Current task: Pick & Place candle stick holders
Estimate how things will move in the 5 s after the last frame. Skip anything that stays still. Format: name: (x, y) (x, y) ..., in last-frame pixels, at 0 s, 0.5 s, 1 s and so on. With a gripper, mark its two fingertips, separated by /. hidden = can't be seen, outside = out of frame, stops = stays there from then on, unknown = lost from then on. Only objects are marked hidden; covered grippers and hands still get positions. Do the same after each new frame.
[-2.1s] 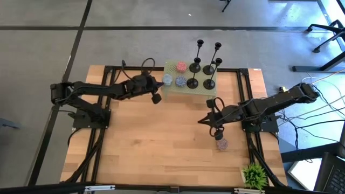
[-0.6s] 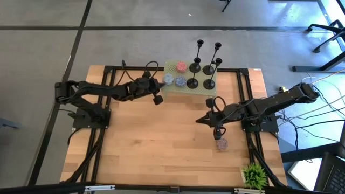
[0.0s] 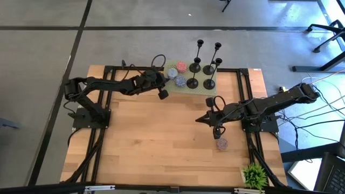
light blue candle tin: (172, 73) (172, 73) (172, 72) (172, 70) (172, 68) (171, 66) stops
robot's left gripper: (169, 79)/(169, 79) (172, 80)/(172, 80) (169, 75)/(169, 75) (173, 79)/(173, 79) (174, 74)/(174, 74) (171, 72)/(171, 72) (174, 75)/(174, 75) (169, 103)/(169, 103) (172, 111)/(172, 112) (173, 111)/(173, 115) (173, 111)/(173, 115)
robot's right gripper: (196, 121)/(196, 121) (196, 121)/(196, 121) (196, 121)/(196, 121) (196, 121)/(196, 121) (196, 121)/(196, 121) (196, 121)/(196, 121) (194, 119)/(194, 119) (186, 123)/(186, 123) (183, 120)/(183, 119) stops

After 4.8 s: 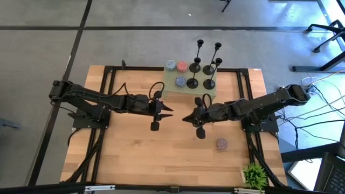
robot's right gripper: (183, 120)/(183, 119) (184, 118)/(184, 118) (184, 119)/(184, 118) (184, 118)/(184, 117) (185, 117)/(185, 116) (190, 127)/(189, 118) (210, 142)/(211, 130) (218, 145)/(223, 135) (218, 150)/(226, 141) (218, 150)/(225, 142) (215, 152)/(221, 144)

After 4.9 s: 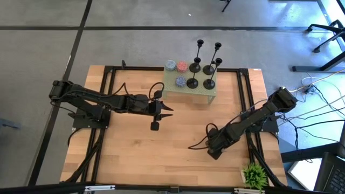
purple patterned candle tin: (221, 145) hidden (187, 132) (182, 119) (181, 112) (182, 112) (181, 110) (180, 108) (180, 106) stops
robot's left gripper: (173, 111)/(173, 115) (174, 115)/(173, 119) (173, 121)/(172, 125) (170, 112)/(171, 117) (176, 111)/(177, 114) (176, 108)/(178, 111) (175, 108)/(177, 111) (176, 107)/(178, 110) (175, 105)/(178, 107) (177, 103)/(180, 105) (177, 102)/(179, 105)
robot's right gripper: (216, 151)/(222, 144) (207, 151)/(212, 143) (188, 137)/(190, 127) (183, 124)/(184, 113) (181, 117)/(183, 107) (183, 118)/(185, 107) (180, 116)/(182, 105) (180, 115)/(181, 104) (179, 112)/(181, 101) (179, 110)/(181, 99) (179, 111)/(181, 98)

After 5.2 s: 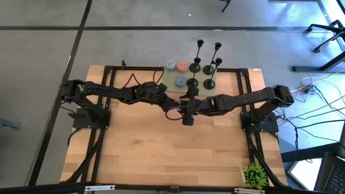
purple patterned candle tin: (180, 105) (180, 102) (176, 96) (170, 88) (169, 84) (169, 83) (168, 82) stops
robot's left gripper: (177, 102)/(179, 104) (177, 100)/(179, 102) (174, 94)/(175, 96) (165, 84)/(168, 87) (166, 82)/(169, 84) (165, 82)/(169, 84) (164, 81)/(168, 84) (165, 82)/(168, 84) (163, 81)/(167, 84) stops
robot's right gripper: (178, 110)/(180, 98) (182, 111)/(186, 98) (187, 110)/(191, 98) (186, 111)/(191, 98) (185, 112)/(190, 99) stops

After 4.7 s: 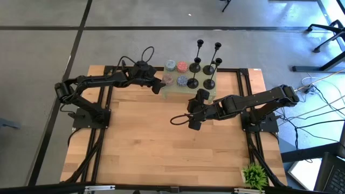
robot's left gripper: (162, 81)/(166, 85) (163, 84)/(166, 88) (155, 80)/(157, 87) (141, 86)/(141, 88) (136, 91)/(136, 91) (127, 95)/(127, 95) (129, 98)/(129, 98) (131, 99)/(131, 99) (133, 104)/(133, 104) (136, 99)/(136, 99) (136, 96)/(136, 96)
robot's right gripper: (185, 114)/(189, 101) (185, 114)/(189, 101) (186, 110)/(191, 100) (205, 93)/(205, 92) (207, 102)/(207, 101) (214, 120)/(214, 120) (223, 125)/(223, 124) (223, 127)/(223, 127) (224, 129)/(223, 128) (222, 130)/(222, 129) (221, 130)/(220, 129)

